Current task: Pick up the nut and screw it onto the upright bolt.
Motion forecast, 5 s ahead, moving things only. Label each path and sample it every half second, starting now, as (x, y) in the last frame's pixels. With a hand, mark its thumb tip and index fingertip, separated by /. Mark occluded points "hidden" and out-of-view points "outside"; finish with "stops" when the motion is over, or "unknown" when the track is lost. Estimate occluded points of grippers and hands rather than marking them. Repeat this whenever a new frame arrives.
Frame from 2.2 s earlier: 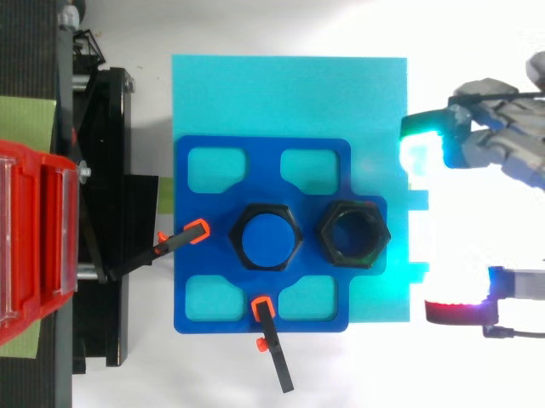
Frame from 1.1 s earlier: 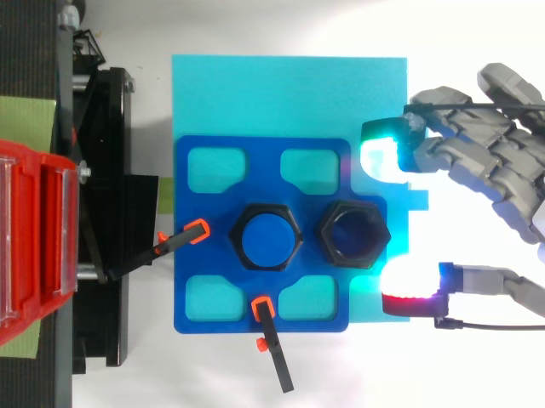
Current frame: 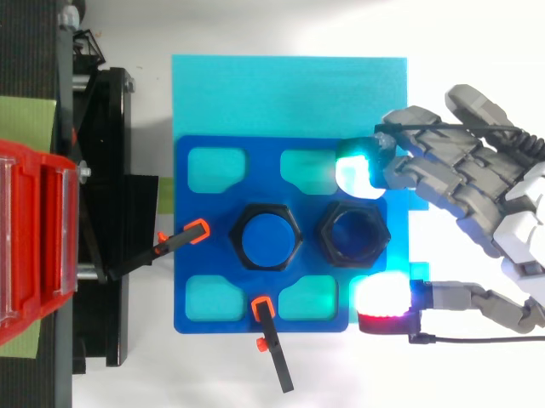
grey robot hand with glowing fingertips: (378, 288)/(355, 181) (379, 293)/(355, 183) (379, 291)/(357, 183) (380, 286)/(361, 182) (381, 280)/(365, 180) (383, 272)/(369, 183) (384, 268)/(372, 184) (381, 273)/(368, 181) (379, 278)/(365, 175) (376, 279)/(363, 170) (359, 286)/(346, 177)

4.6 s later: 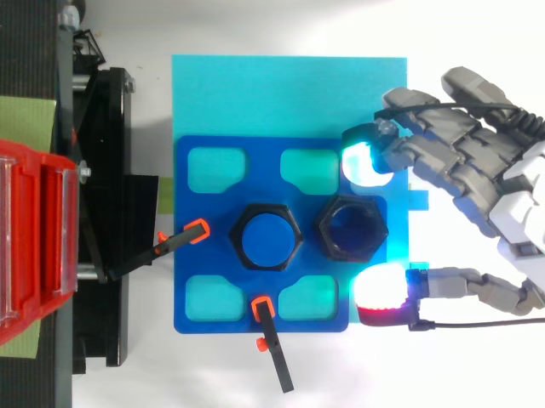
black hex nut: (352, 229) (352, 229) (352, 227) (350, 226) (351, 228) (376, 221) (384, 184) (341, 196) (299, 242) (284, 231) (281, 212)
grey robot hand with glowing fingertips: (376, 280)/(363, 169) (354, 287)/(342, 178) (354, 280)/(341, 178) (353, 275)/(340, 177) (354, 279)/(342, 177) (380, 276)/(365, 166) (389, 247)/(378, 124) (354, 269)/(330, 124) (316, 309)/(277, 176) (304, 296)/(265, 167) (297, 273)/(262, 151)

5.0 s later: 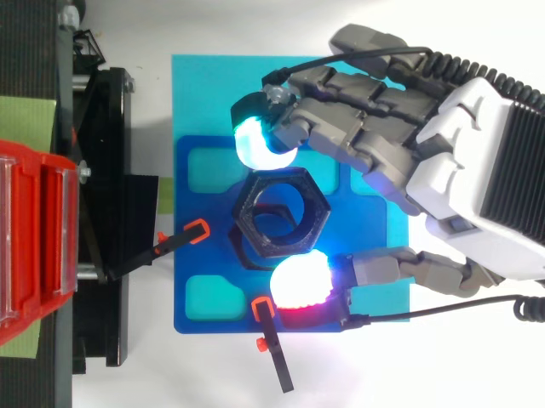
black hex nut: (281, 212) (281, 215) (278, 224) (274, 232) (272, 239) (267, 243) (261, 244) (261, 244) (260, 244) (260, 246) (269, 249)
grey robot hand with glowing fingertips: (297, 273)/(262, 151) (296, 274)/(262, 156) (294, 283)/(258, 163) (291, 293)/(254, 171) (290, 300)/(251, 178) (284, 304)/(247, 184) (276, 305)/(242, 189) (275, 304)/(241, 188) (274, 304)/(240, 188) (275, 306)/(241, 190) (286, 308)/(250, 192)

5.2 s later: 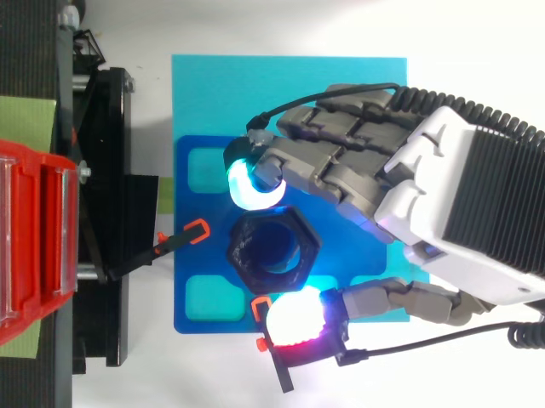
black hex nut: (273, 250) (275, 244) (270, 233) (273, 229) (267, 231) (261, 231) (259, 237) (262, 241) (267, 243) (272, 244) (273, 240)
grey robot hand with glowing fingertips: (292, 309)/(255, 192) (293, 305)/(258, 186) (288, 295)/(252, 174) (290, 290)/(258, 172) (284, 293)/(250, 173) (278, 292)/(245, 173) (276, 298)/(244, 180) (278, 301)/(247, 185) (282, 300)/(251, 187) (286, 299)/(255, 190) (288, 295)/(257, 187)

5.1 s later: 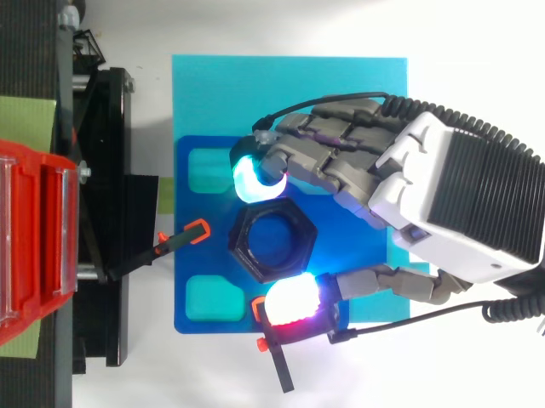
grey robot hand with glowing fingertips: (289, 294)/(258, 186) (290, 294)/(258, 186) (292, 295)/(241, 174) (296, 307)/(227, 168) (287, 333)/(217, 187) (268, 364)/(205, 218) (263, 373)/(207, 228) (266, 360)/(213, 224) (274, 349)/(216, 218) (280, 339)/(217, 216) (284, 329)/(218, 217)

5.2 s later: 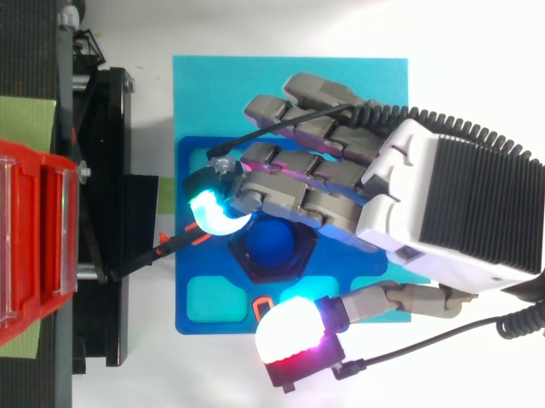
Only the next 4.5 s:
grey robot hand with glowing fingertips: (285, 325)/(218, 218) (300, 317)/(246, 200) (315, 308)/(276, 193) (324, 306)/(294, 197) (339, 300)/(320, 210) (364, 291)/(353, 218) (351, 320)/(310, 202) (320, 353)/(248, 194) (278, 367)/(175, 206) (295, 353)/(189, 219)

